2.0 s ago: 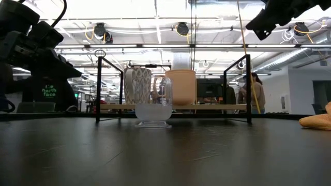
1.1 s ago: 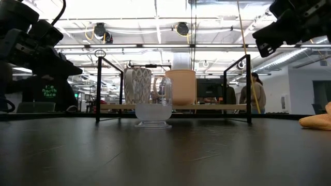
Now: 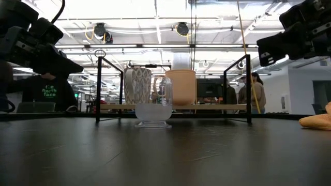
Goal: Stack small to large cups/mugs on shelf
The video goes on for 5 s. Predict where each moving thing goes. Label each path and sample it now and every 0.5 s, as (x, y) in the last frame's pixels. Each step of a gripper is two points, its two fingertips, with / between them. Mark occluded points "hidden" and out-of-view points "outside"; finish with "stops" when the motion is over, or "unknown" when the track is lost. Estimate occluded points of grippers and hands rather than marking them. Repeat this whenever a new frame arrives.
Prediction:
left gripper: (83, 69)/(80, 70) (84, 68)/(79, 70) (86, 54)/(68, 72) (87, 41)/(70, 64) (108, 29)/(87, 49) (122, 14)/(101, 39) (132, 0)/(111, 25) (154, 0)/(128, 24) (162, 0)/(139, 22) (160, 2)/(141, 22) (162, 15)/(143, 27)

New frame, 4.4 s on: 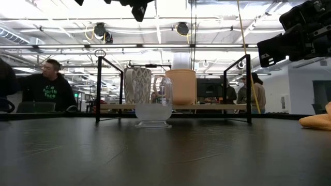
left gripper: (159, 0)/(140, 21) (162, 12)/(142, 26) (164, 24)/(145, 31) (166, 34)/(147, 35) (162, 36)/(152, 32) (159, 38)/(156, 29) (157, 40)/(159, 27) (159, 44)/(158, 26) (160, 48)/(158, 27) (158, 58)/(157, 36) (157, 69)/(156, 46)

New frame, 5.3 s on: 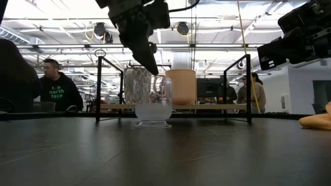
clear glass footed mug: (154, 101) (154, 101) (154, 101) (154, 101) (154, 101) (153, 101) (151, 99) (150, 97) (151, 89) (153, 77) (152, 73)
left gripper: (157, 75)/(155, 52) (158, 82)/(156, 59) (159, 90)/(157, 65) (160, 97)/(158, 72) (159, 99)/(158, 73) (158, 98)/(158, 80) (156, 95)/(156, 87) (154, 92)/(154, 90) (154, 85)/(155, 83) (156, 74)/(156, 71) (156, 71)/(157, 69)

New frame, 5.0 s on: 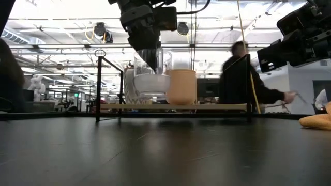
clear glass footed mug: (152, 73) (150, 59) (148, 46) (163, 42) (182, 42) (201, 41) (207, 48) (209, 57) (213, 73) (216, 92) (221, 100)
left gripper: (156, 71)/(157, 69) (153, 58)/(154, 56) (149, 45)/(152, 43) (163, 42)/(163, 40) (181, 42)/(179, 40) (199, 41)/(194, 40) (206, 48)/(202, 47) (211, 57)/(207, 55) (215, 70)/(212, 69) (219, 87)/(215, 85) (223, 96)/(220, 94)

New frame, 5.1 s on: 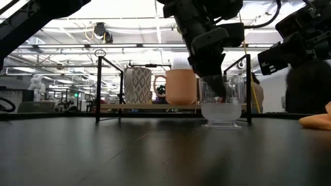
clear glass footed mug: (221, 101) (226, 100) (229, 101) (230, 101) (223, 101) (219, 101) (218, 101) stops
left gripper: (224, 98)/(221, 96) (227, 96)/(224, 94) (228, 96)/(225, 95) (231, 98)/(228, 96) (225, 101)/(228, 98) (222, 104)/(229, 101) (219, 98)/(228, 101) (217, 87)/(229, 92) (217, 86)/(229, 90) (216, 82)/(229, 79) (213, 44)/(219, 29)

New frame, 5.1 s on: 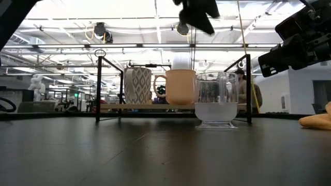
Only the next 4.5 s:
left gripper: (213, 34)/(217, 17) outside outside outside outside outside outside outside outside (89, 18)/(71, 39)

